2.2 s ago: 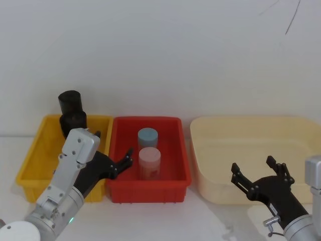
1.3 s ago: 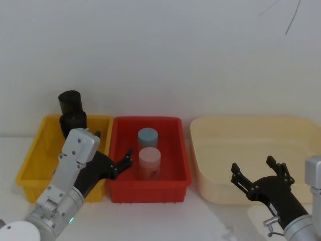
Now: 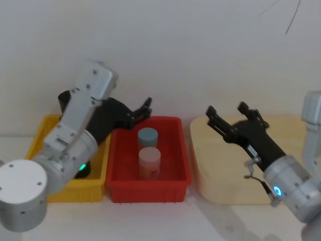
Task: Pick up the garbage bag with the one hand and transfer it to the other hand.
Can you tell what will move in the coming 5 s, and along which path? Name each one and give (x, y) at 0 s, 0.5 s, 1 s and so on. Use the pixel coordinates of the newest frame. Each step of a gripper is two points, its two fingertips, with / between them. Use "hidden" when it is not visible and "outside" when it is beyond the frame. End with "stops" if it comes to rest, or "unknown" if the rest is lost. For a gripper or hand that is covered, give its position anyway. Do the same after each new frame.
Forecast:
robot's left gripper: (117, 80)/(151, 100) (70, 89)/(105, 105) (53, 107)/(86, 118) (57, 107)/(88, 116) (65, 110)/(94, 118) (69, 111)/(98, 119) stops
robot's right gripper: (210, 107)/(240, 102) (181, 95)/(211, 88) (177, 101)/(206, 92) (182, 101)/(211, 93) (187, 106)/(216, 98) (181, 118)/(208, 109) (164, 139)/(190, 126) (153, 149)/(177, 134) (144, 153)/(168, 137) (139, 153)/(162, 137) (138, 154)/(162, 138)

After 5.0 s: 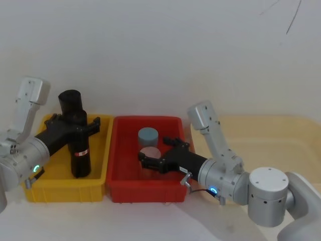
black garbage bag roll: (77, 145) (77, 145) (77, 145) (77, 144) (78, 143) (81, 134) (95, 96) (130, 72) (178, 63) (219, 75) (235, 81)
pink-lidded toothpick jar: (149, 164) (149, 164) (149, 164) (150, 164) (151, 162) (154, 154) (164, 117) (194, 93) (238, 86) (271, 118) (265, 133)
robot's left gripper: (70, 111)/(99, 119) (70, 111)/(99, 119) (70, 111)/(99, 119) (74, 112)/(96, 118) (77, 113)/(93, 117) (77, 109)/(93, 113) (86, 69)/(103, 74) (125, 29)/(143, 34) (180, 29)/(196, 34) (230, 43)/(245, 48) (257, 52)/(271, 57)
robot's right gripper: (138, 154)/(162, 138) (137, 158)/(161, 141) (137, 158)/(160, 142) (138, 156)/(157, 143) (140, 154)/(155, 144) (140, 149)/(155, 139) (147, 110)/(164, 100) (182, 72)/(202, 63) (232, 70)/(253, 63) (274, 91)/(302, 86) (290, 106)/outside

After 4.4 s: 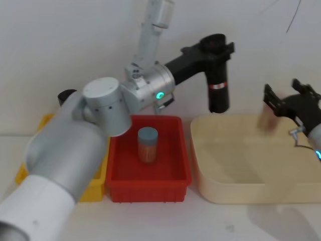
black garbage bag roll: (216, 73) (232, 79) (248, 86) (258, 89) (259, 90) (259, 90) (259, 90) (259, 90) (260, 89) (261, 88) (266, 89)
pink-lidded toothpick jar: (272, 114) (266, 130) (261, 146) (258, 154) stops
robot's left gripper: (219, 40)/(234, 45) (254, 51)/(268, 56) (262, 55)/(276, 60) (264, 56)/(278, 61) (265, 57)/(278, 62) (265, 57)/(278, 62) (265, 57)/(278, 62) (265, 57)/(278, 62) (265, 57)/(278, 62) (264, 57)/(279, 62) (259, 55)/(284, 64)
robot's right gripper: (267, 86)/(292, 81) (289, 105)/outside (283, 103)/(317, 95) (270, 99)/(301, 88) (257, 103)/(283, 88) (249, 106)/(273, 90) (252, 100)/(278, 85) (246, 99)/(271, 84) (247, 95)/(262, 86) (247, 95)/(261, 86) (251, 94)/(265, 86)

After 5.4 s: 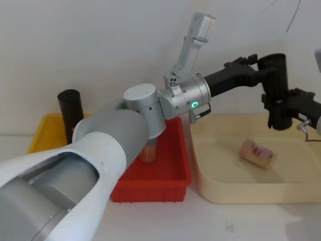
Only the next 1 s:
black garbage bag roll: (276, 91) (309, 140) (313, 157)
pink-lidded toothpick jar: (258, 154) (251, 161) (255, 162)
robot's right gripper: (264, 95)/(280, 89) (280, 101)/(310, 93) (298, 106)/outside

